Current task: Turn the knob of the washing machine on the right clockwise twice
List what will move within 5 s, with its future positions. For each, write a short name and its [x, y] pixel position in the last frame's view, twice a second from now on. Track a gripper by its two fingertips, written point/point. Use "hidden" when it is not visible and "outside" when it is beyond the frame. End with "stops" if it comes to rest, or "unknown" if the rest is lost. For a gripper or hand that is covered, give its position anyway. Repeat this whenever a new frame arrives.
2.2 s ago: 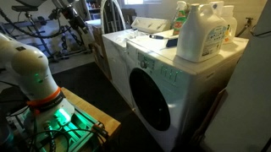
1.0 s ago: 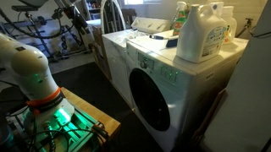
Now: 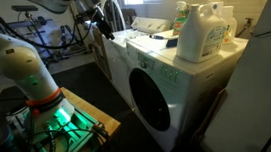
gripper: [114, 39]/[109, 39] [126, 49]/[121, 48] [127, 51]/[122, 49] [133, 58]/[127, 56] [139, 62]/[133, 60] [141, 63]/[135, 62] [144, 64]/[138, 62] [144, 66]/[140, 65] [144, 67]/[140, 64] [143, 68]/[140, 63] [142, 69]/[140, 62]

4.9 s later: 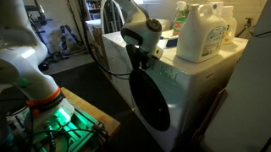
gripper: [142, 69]/[140, 63] [141, 68]/[139, 61] [139, 68]/[136, 57] [135, 61]/[129, 51] [133, 59]/[127, 53] [137, 60]/[130, 57] [137, 59]/[129, 58] [138, 57]/[130, 59] [140, 58]/[133, 61] [144, 64]/[137, 65] [147, 65]/[141, 67]

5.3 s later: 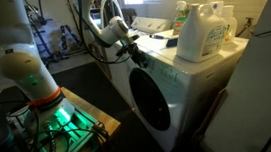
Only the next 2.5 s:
gripper: [146, 66]/[142, 67] [146, 68]/[141, 67] [145, 70]/[141, 67] [144, 73]/[139, 67] [141, 70]/[134, 62] [131, 62]/[124, 58]

